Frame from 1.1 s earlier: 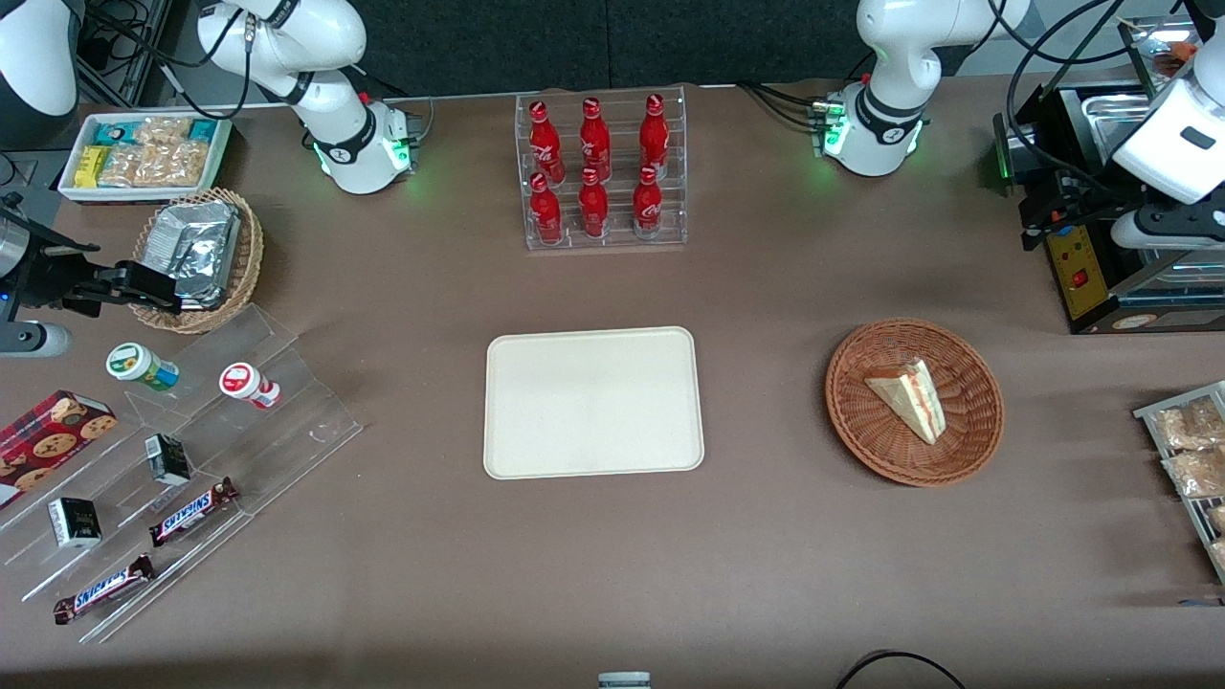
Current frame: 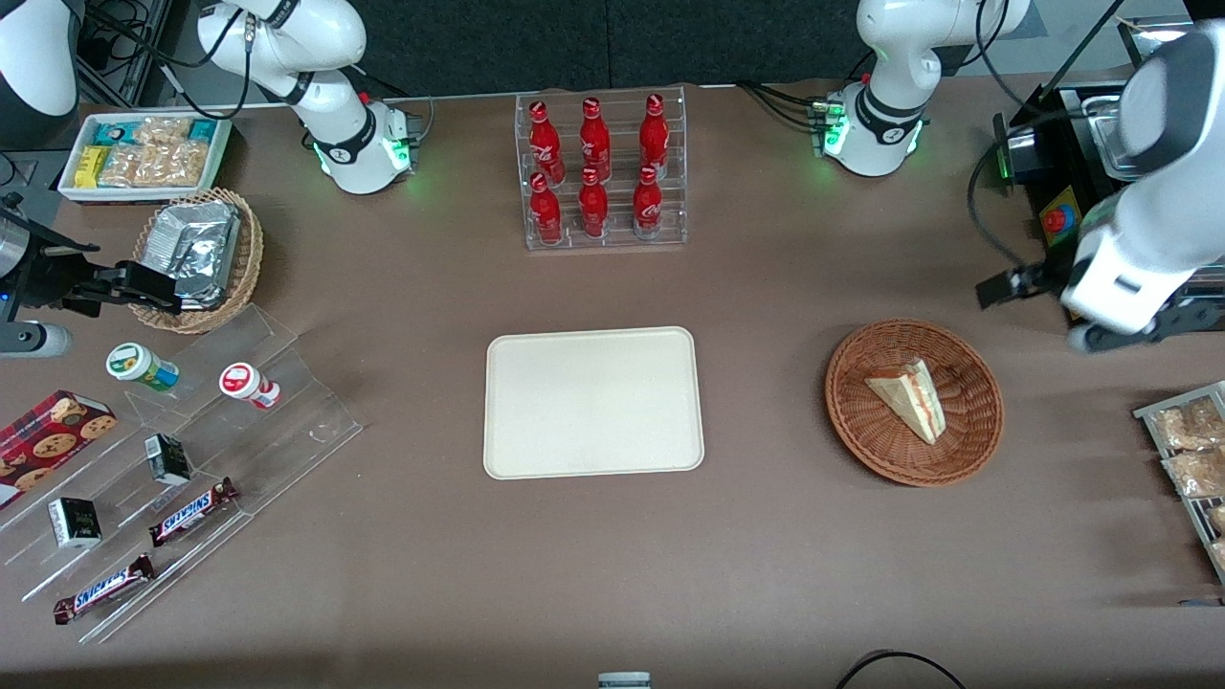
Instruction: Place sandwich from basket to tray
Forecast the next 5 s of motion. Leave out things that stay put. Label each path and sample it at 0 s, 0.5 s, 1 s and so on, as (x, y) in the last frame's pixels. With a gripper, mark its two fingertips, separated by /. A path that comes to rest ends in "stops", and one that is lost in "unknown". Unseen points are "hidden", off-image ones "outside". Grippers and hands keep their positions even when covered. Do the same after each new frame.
triangular wrapped sandwich: (911, 398) (911, 398) (911, 398) (911, 398) (913, 399) (921, 403) (880, 402) (785, 388) (683, 372) (622, 380) (609, 396)
gripper: (985, 301)/(1053, 283) (931, 358)/(983, 332) (908, 385)/(951, 356) (893, 392)/(934, 364) (888, 398)/(918, 377) (906, 395)/(921, 383) (883, 393)/(892, 382) (755, 362)/(764, 354) (663, 343)/(672, 337) (607, 352)/(617, 351) (603, 376)/(613, 376)

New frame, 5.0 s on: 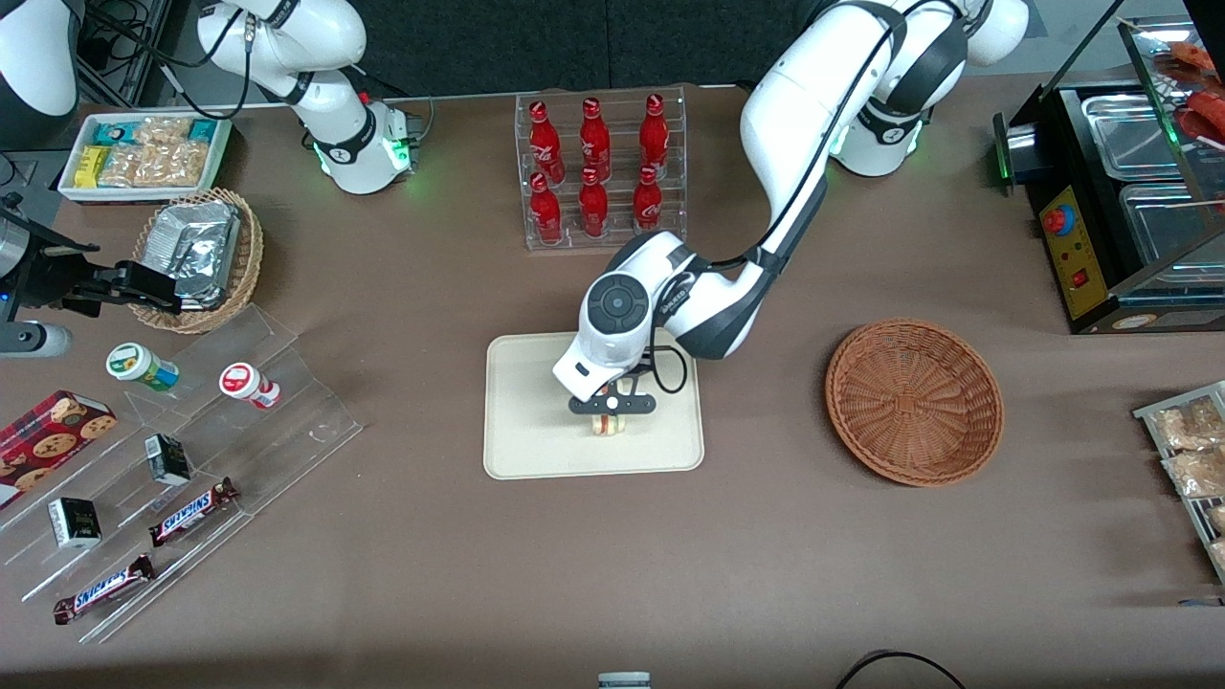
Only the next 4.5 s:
gripper: (603, 376)/(613, 376) (605, 383)/(621, 382) (597, 386)/(648, 384) (710, 377)/(769, 374) (835, 353)/(896, 359) (945, 316)/(1012, 321) (995, 304)/(1067, 307) (1019, 290)/(1097, 293) stops

